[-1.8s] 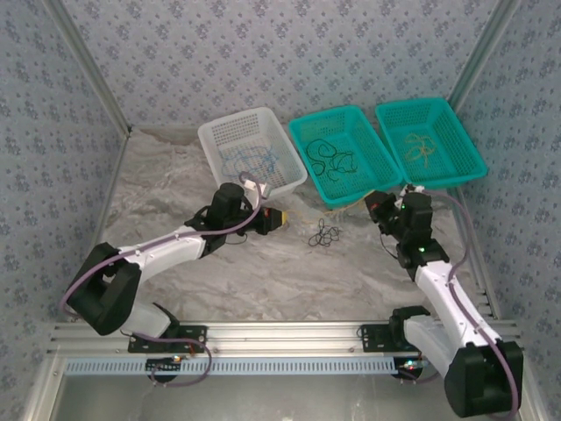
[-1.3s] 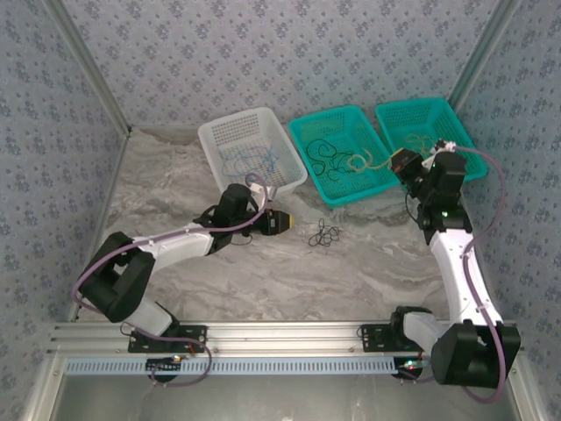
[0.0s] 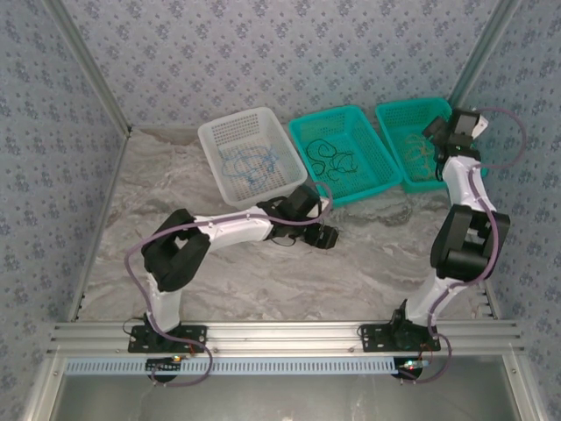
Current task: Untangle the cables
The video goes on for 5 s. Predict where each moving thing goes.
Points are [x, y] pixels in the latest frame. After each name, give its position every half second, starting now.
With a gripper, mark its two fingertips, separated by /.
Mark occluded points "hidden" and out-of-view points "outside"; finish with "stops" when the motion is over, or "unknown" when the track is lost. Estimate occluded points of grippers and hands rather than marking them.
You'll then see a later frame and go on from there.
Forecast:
yellow cable: [426, 163] [430, 170] [432, 175] stops
black cable: [324, 234] [324, 234] [324, 234] [323, 231] [321, 218] [320, 198] [319, 190] [319, 188] [320, 185] [319, 182] [314, 182]
robot's left gripper: [314, 233]/[332, 240] [319, 235]/[328, 239] [327, 235]/[327, 235] [319, 233]/[319, 233] [315, 201]/[315, 201] [320, 177]/[320, 177] [321, 178]/[321, 178] [320, 175]/[320, 175] [322, 172]/[322, 172] [287, 169]/[287, 169] [280, 161]/[280, 161]
robot's right gripper: [438, 128]/[461, 149] [414, 167]/[437, 191] [412, 181]/[435, 205] [390, 187]/[412, 207] [357, 181]/[376, 193] [329, 192]/[345, 193] [321, 199]/[335, 197] [321, 200]/[333, 199] [324, 197]/[326, 197] [355, 196]/[355, 196] [363, 198]/[364, 199]

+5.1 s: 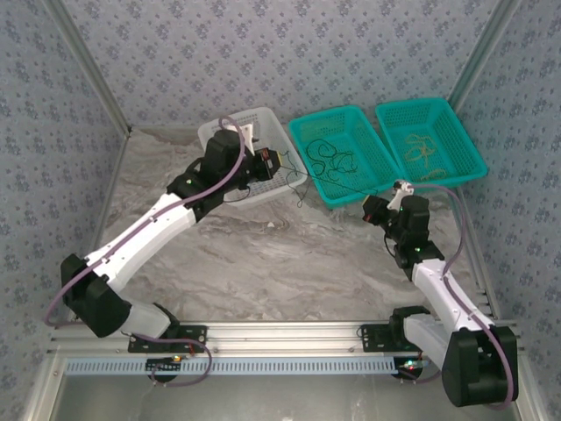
black cable: [310, 182] [279, 179] [313, 143] [327, 149] [341, 154] [343, 161] stops
robot's left gripper: [277, 157]/[277, 157] [283, 138]/[283, 138] [305, 105]/[305, 105] [332, 88]/[332, 88] [339, 119]/[339, 119] [329, 139]/[348, 138] [305, 140]/[333, 142] [215, 163]/[247, 162] [156, 204]/[188, 197] [141, 221]/[171, 210] [156, 210]/[185, 204]
robot's right gripper: [367, 198]/[368, 198] [371, 201]/[385, 211] [376, 198]/[397, 216] [378, 205]/[400, 224] [379, 211]/[402, 230] [379, 212]/[402, 231] [385, 209]/[408, 228] [390, 201]/[416, 218] [392, 197]/[420, 212] [390, 197]/[419, 207] [385, 199]/[415, 207]

